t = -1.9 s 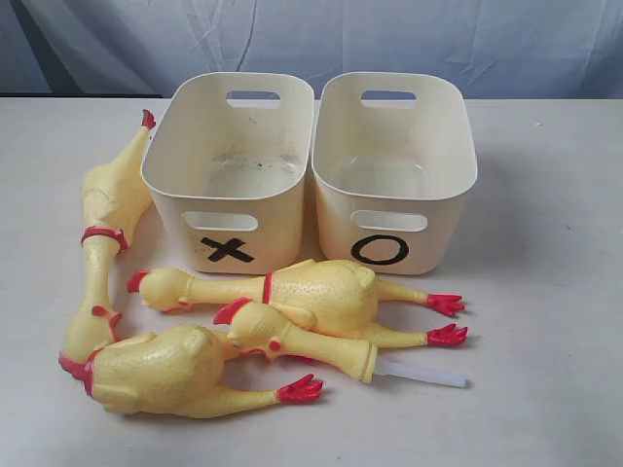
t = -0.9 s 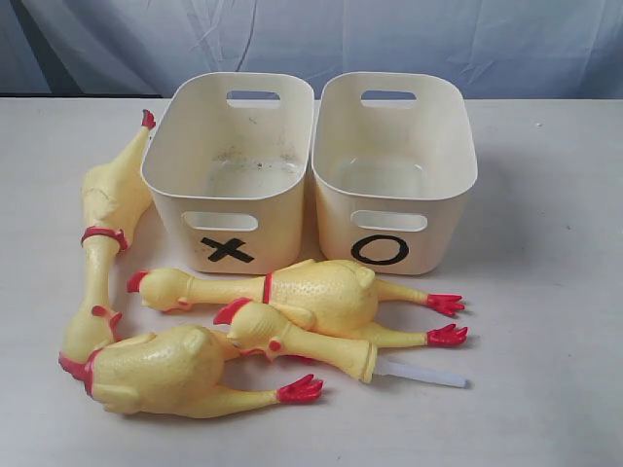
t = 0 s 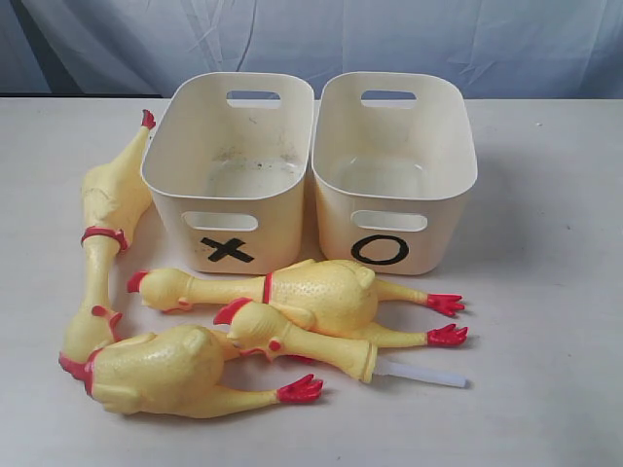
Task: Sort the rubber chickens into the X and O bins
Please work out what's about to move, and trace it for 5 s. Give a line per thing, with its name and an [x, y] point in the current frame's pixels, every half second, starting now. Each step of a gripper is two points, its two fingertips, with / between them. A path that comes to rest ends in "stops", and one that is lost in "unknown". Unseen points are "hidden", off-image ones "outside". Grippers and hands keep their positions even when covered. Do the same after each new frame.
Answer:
headless rubber chicken body: [183, 376] [183, 376] [183, 376] [183, 376] [186, 378] [178, 431] [192, 321] [172, 105] [199, 128] [234, 184] [247, 191]
rubber chicken head with white tube: [313, 344] [313, 344] [313, 344] [313, 346] [315, 353] [308, 443] [353, 424] [365, 413] stops
black robot gripper: outside [97, 314]/[41, 381] [148, 347]/[94, 424] [160, 351]/[139, 429] [161, 354]/[150, 430] [163, 410]/[102, 453] [175, 307]/[104, 366] [160, 90]/[165, 121] [175, 43]/[200, 73] [245, 144]/[248, 180] [394, 413]/[322, 447]

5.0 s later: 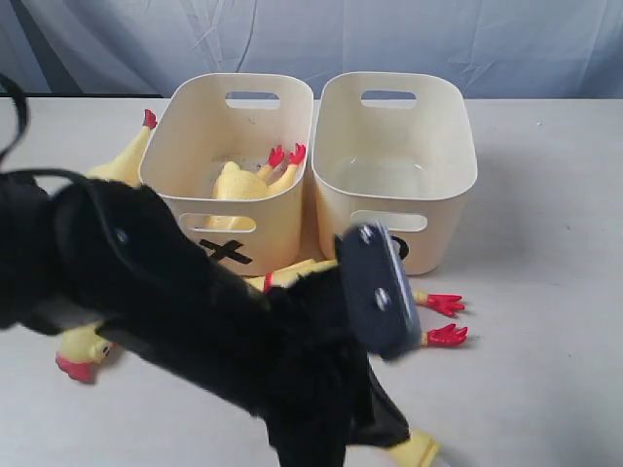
headless rubber chicken body: [247, 191] [247, 191] [247, 191] [247, 191] hidden hidden [247, 191] [247, 191] [248, 190] [262, 186] [266, 182]
rubber chicken head with white tube: [368, 413] [385, 399] [394, 418] hidden [375, 175] [283, 138] [236, 156] [212, 161] [217, 162] [229, 157] [233, 153]
cream bin marked X: [229, 173] [229, 173] [229, 173] [229, 173] [229, 173] [229, 173] [228, 173] [228, 173] [229, 173] [246, 168] [252, 162]
cream bin marked O: [392, 171] [392, 171] [392, 171] [392, 171] [392, 171] [392, 171] [392, 171] [392, 171] [393, 171] [403, 171] [425, 171]
black robot gripper: [405, 432]/[326, 465] [407, 351]/[367, 465] [415, 311]/[399, 465] [389, 267]/[390, 425] [323, 47]/[353, 269] [284, 26]/[307, 109] [267, 17]/[287, 31] [126, 55]/[139, 86] [119, 123]/[136, 143] [150, 141]/[168, 163] [131, 134]/[152, 153]

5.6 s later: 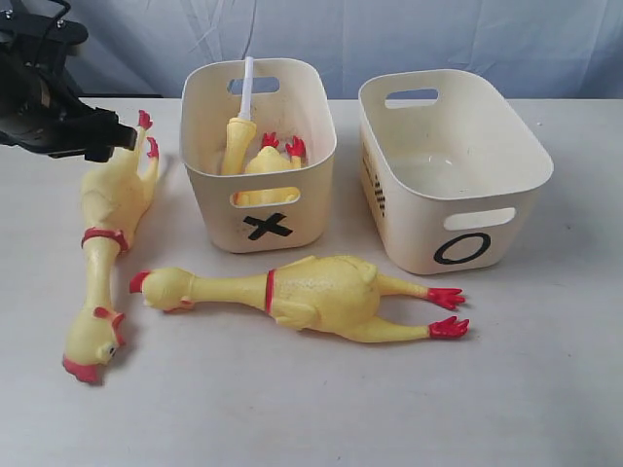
whole rubber chicken: [109, 238] [108, 239] [106, 236] [49, 170] [163, 14] [296, 28] [429, 41] [506, 86] [467, 86] [446, 87] [444, 88]
cream bin marked O: [450, 171] [450, 171] [450, 171] [450, 171] [450, 171] [451, 170] [452, 170] [464, 161] [447, 169] [440, 172] [440, 172]
black robot gripper: [109, 126]/[133, 142] [97, 170]/[146, 173] [83, 199]/[156, 198] [24, 185]/[95, 195] outside outside [506, 10]/[538, 18] [501, 10]/[531, 21] [473, 34]/[475, 83] [371, 219]/[383, 303] [337, 273]/[352, 363]

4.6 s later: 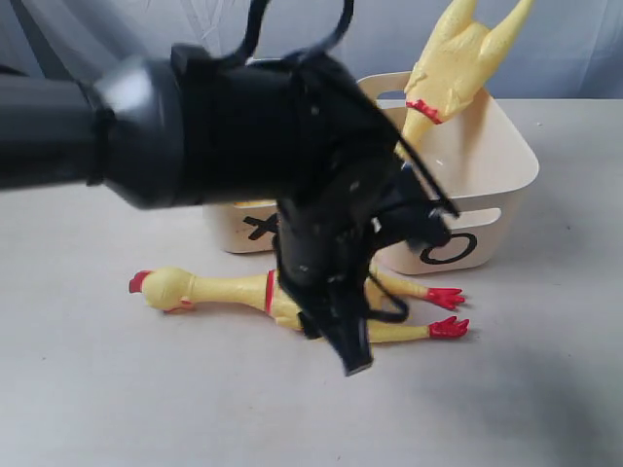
whole rubber chicken: [306, 297] [306, 297] [302, 302] [318, 338] [347, 291] [378, 222] [410, 154] [417, 140] stops
black robot gripper: [341, 277]/[359, 368] [336, 272]/[350, 362] [336, 282]/[349, 379] [379, 325]/[374, 392] [417, 256]/[422, 318] [453, 160]/[475, 223] [489, 63]/[528, 128] [495, 281]/[489, 395] [347, 252]/[336, 429] [191, 192]/[128, 350] [29, 97]/[0, 175]

